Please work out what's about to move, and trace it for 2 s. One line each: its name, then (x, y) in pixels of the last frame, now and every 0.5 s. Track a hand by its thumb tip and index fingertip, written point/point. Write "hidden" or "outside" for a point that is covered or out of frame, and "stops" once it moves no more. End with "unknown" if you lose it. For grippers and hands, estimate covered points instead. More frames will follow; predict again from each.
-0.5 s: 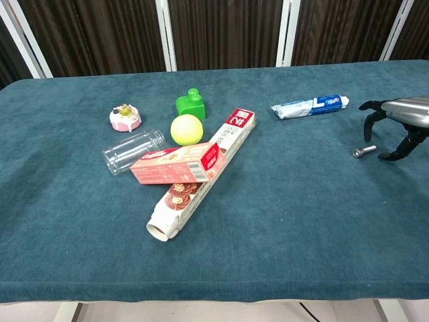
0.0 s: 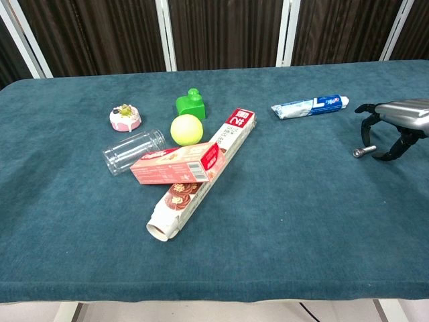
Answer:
silver metal bolt: (364, 152) (365, 152) (364, 148) (357, 146) (354, 146)
robot hand: (374, 156)/(367, 145) (374, 155)/(371, 148) (373, 147)/(371, 141) (365, 141)/(360, 133) (364, 140)/(350, 125)

